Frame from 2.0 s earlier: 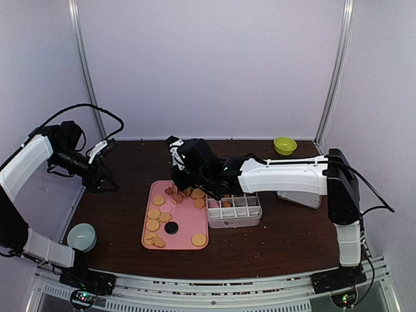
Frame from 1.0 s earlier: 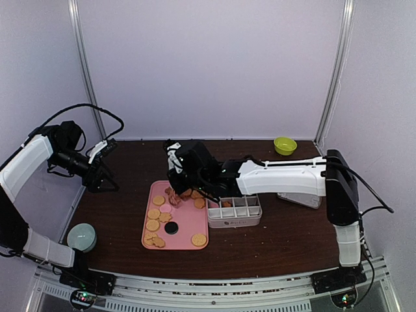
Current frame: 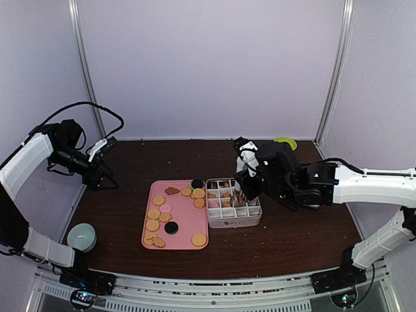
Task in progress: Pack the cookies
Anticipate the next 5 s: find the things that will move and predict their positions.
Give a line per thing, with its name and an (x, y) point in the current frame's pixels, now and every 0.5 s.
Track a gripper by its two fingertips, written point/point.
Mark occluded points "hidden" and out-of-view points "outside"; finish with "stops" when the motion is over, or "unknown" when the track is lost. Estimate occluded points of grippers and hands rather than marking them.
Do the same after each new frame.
white-handled metal tongs: (241, 179) (242, 181) (242, 181) (239, 173) (235, 167) (239, 179) (242, 178) (226, 175) (197, 168) (161, 186) (158, 195)
robot's right gripper: (235, 176)/(243, 171) (237, 175)/(246, 170) (236, 175)/(247, 169) (233, 160)/(243, 155) (229, 161)/(237, 156) (234, 173)/(242, 169) (237, 170)/(244, 166) (234, 174)/(240, 170) (209, 151)/(216, 147) (152, 181)/(161, 175) (150, 191)/(159, 183)

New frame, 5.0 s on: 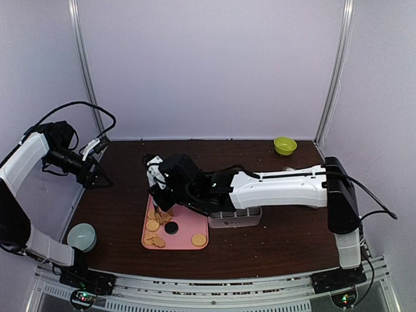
white-handled metal tongs: (158, 196) (160, 194) (164, 190) (182, 178) (244, 171) (257, 177) (256, 178) (256, 177) (231, 164) (173, 173) (160, 178)
tan flower-shaped cookie: (165, 217) (168, 215) (172, 213) (186, 201) (241, 193) (254, 198) (253, 201) stops
robot's right gripper: (150, 191)/(159, 183) (151, 189)/(160, 182) (156, 184)/(164, 179) (169, 166)/(177, 161) (242, 165)/(250, 161) (253, 169)/(261, 165) (251, 171)/(260, 167) (250, 169)/(260, 165) (237, 155)/(247, 151) (166, 165)/(176, 160) (153, 170)/(163, 164)

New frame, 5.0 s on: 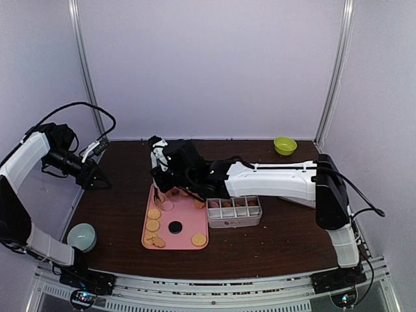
white-handled metal tongs: (159, 178) (163, 183) (172, 180) (203, 167) (216, 184) (215, 188) (207, 180) (191, 176) (150, 197) (147, 203) (147, 204)
pink round cookie: (167, 205) (168, 206) (176, 202) (200, 188) (215, 207) (214, 212) (214, 213) (214, 214) (214, 214) hidden hidden
robot's right gripper: (153, 172)/(163, 166) (156, 177)/(165, 171) (164, 176)/(172, 171) (203, 159)/(212, 154) (210, 178)/(219, 173) (208, 179)/(219, 172) (205, 168)/(212, 164) (177, 156)/(184, 152) (137, 183)/(143, 178) (133, 190)/(140, 183) (136, 191)/(144, 183)

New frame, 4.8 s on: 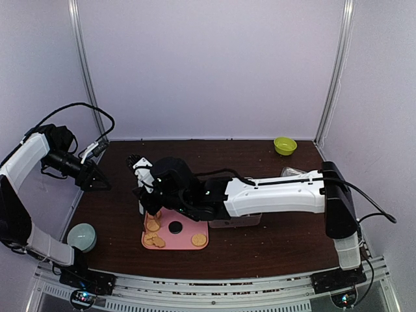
white-handled metal tongs: (147, 204) (148, 205) (149, 205) (151, 204) (161, 190) (206, 189) (226, 192) (228, 194) (230, 197) (225, 213) (213, 268)
round golden biscuit: (153, 225) (156, 225) (159, 225) (161, 224) (166, 210) (206, 210) (224, 212) stops
robot's right gripper: (135, 191)/(143, 183) (135, 193)/(143, 185) (141, 194)/(149, 186) (142, 194)/(149, 186) (149, 183)/(156, 177) (201, 158)/(210, 152) (219, 175)/(227, 169) (220, 176)/(231, 169) (221, 166)/(229, 161) (222, 160)/(230, 154) (220, 167)/(229, 160)

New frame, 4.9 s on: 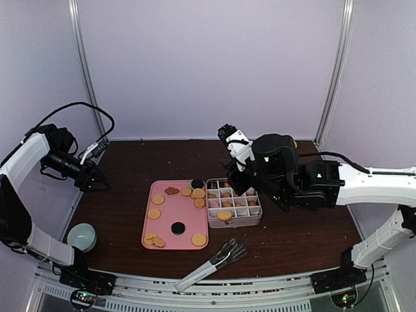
white-handled metal tongs: (212, 265) (217, 277) (217, 279) (218, 280) (214, 266) (190, 207) (165, 147) (156, 127) (155, 134) (155, 140) (161, 155)
robot's left gripper: (108, 181)/(110, 189) (117, 189)/(116, 201) (116, 192)/(116, 204) (115, 192)/(115, 204) (115, 190)/(116, 202) (123, 175)/(120, 187) (137, 162)/(126, 172) (138, 166)/(132, 170) (133, 170)/(133, 170) (135, 176)/(134, 176) (139, 186)/(139, 187)
robot's right gripper: (222, 162)/(229, 157) (206, 236)/(213, 222) (210, 275)/(209, 263) (217, 275)/(216, 271) (218, 257)/(218, 256) (192, 156)/(193, 156) (160, 134)/(161, 134) (155, 126)/(156, 126) (143, 132)/(152, 130) (186, 118)/(212, 115) (176, 157)/(192, 149)

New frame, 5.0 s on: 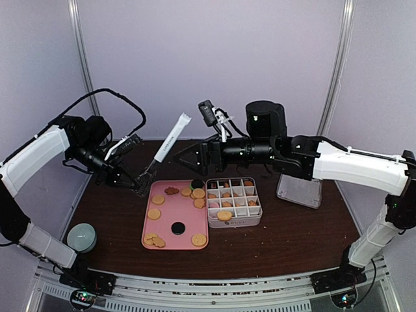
white-handled metal tongs: (162, 156) (162, 158) (161, 162) (158, 164) (162, 166) (189, 179) (220, 194) (221, 190) (220, 193) (221, 192) (224, 190)
robot's left gripper: (140, 187)/(140, 187) (140, 189)/(140, 189) (138, 193)/(138, 193) (136, 197)/(135, 197) (136, 197)/(136, 198) (135, 176)/(135, 189) (130, 175)/(132, 190) (129, 177)/(131, 191) stops
robot's right gripper: (174, 158)/(190, 150) (168, 149)/(178, 145) (161, 148)/(168, 145) (157, 153)/(161, 151) (161, 155)/(163, 154) (187, 169)/(192, 166) (216, 193)/(223, 187) (214, 188)/(223, 180) (212, 195)/(220, 186) (212, 193)/(220, 185) (217, 190)/(223, 183)

